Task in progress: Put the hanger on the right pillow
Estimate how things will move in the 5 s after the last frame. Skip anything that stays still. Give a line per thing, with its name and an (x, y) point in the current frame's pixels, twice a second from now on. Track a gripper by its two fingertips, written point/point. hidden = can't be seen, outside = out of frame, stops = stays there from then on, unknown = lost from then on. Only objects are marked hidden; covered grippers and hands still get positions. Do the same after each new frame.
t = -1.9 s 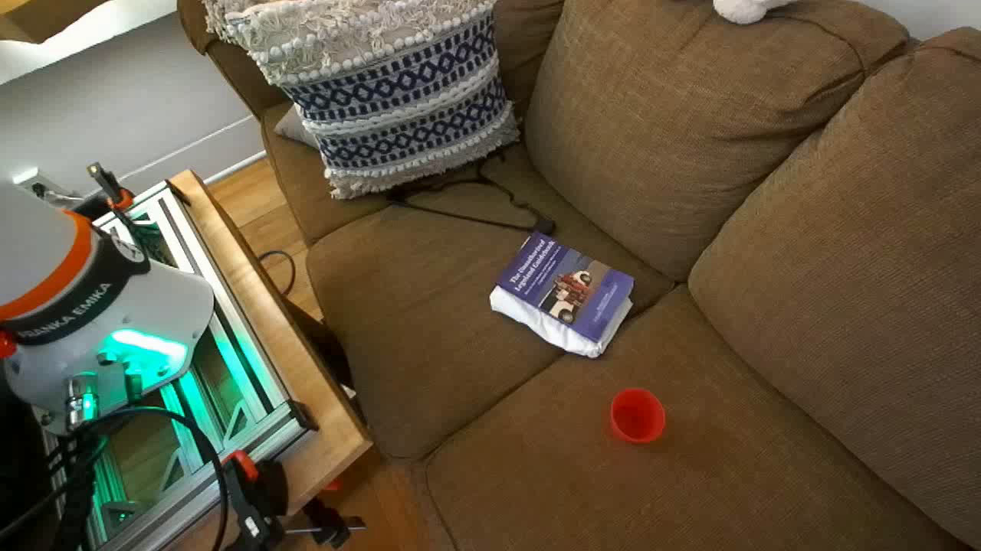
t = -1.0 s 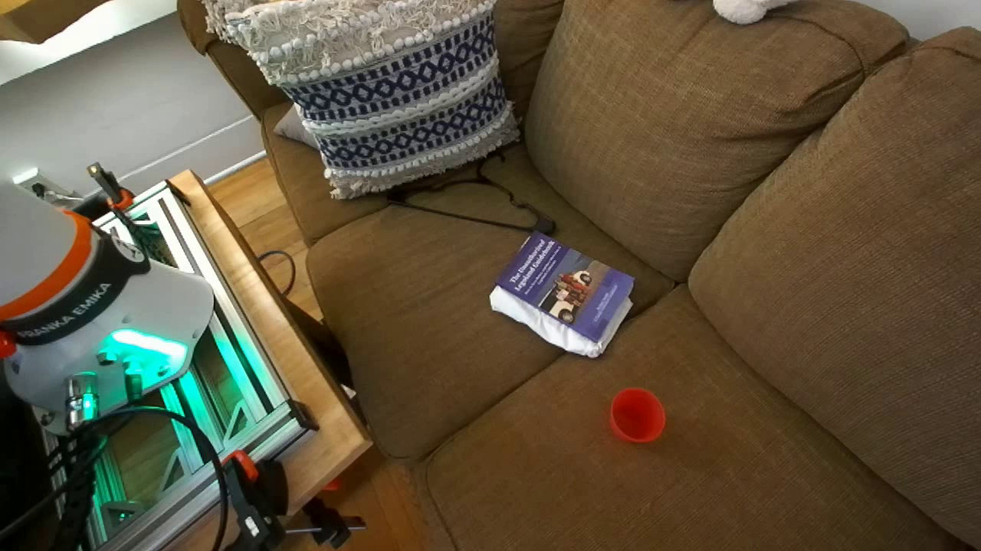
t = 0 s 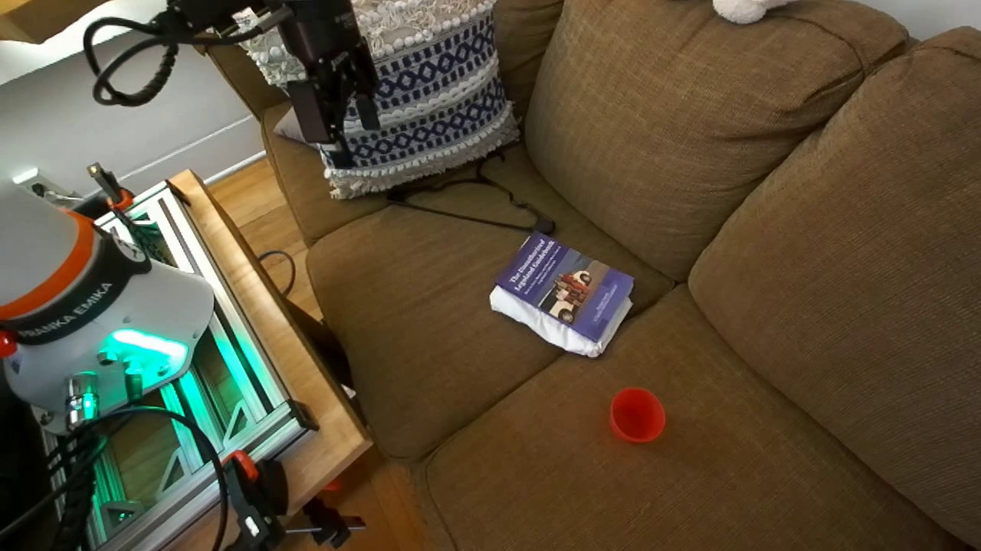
black plastic hanger: (472, 199) (472, 199) (472, 199) (472, 199) (472, 199) (472, 199) (472, 199) (480, 199) (487, 200) (483, 206) (474, 237)
gripper: (349, 166)/(373, 131) (351, 175)/(376, 140) (389, 208)/(421, 175) (416, 201)/(443, 181) (424, 201)/(449, 181) (439, 222)/(462, 200) (458, 227)/(477, 206) (468, 227)/(478, 216) (473, 217)/(475, 215) (460, 221)/(462, 219) (442, 248)/(446, 247)

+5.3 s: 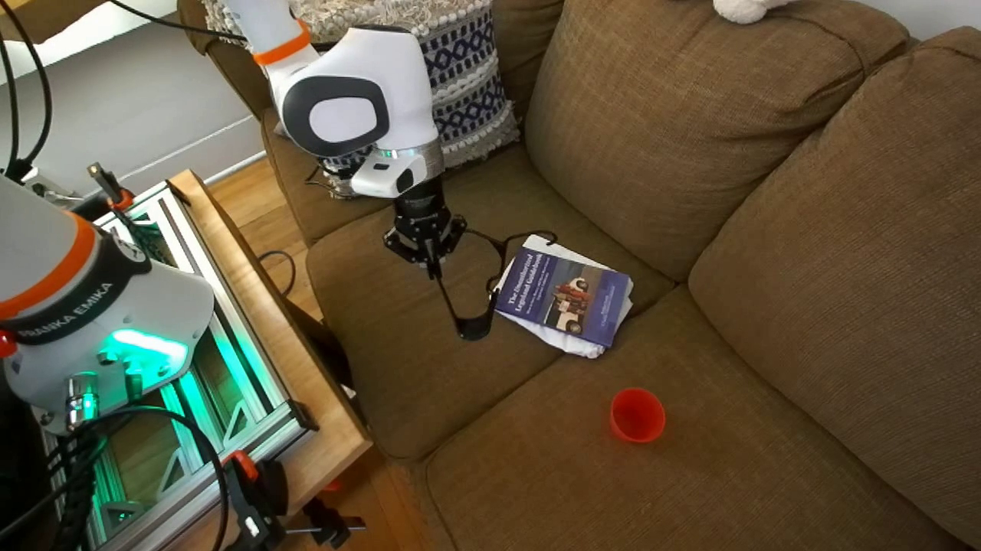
black plastic hanger: (469, 265) (465, 269) (543, 244) (594, 121) (613, 5) hidden hidden hidden hidden hidden hidden
gripper: (432, 275)/(437, 273) (428, 272)/(433, 271) (496, 271)/(501, 268) (538, 131)/(543, 127) outside outside outside outside outside outside outside

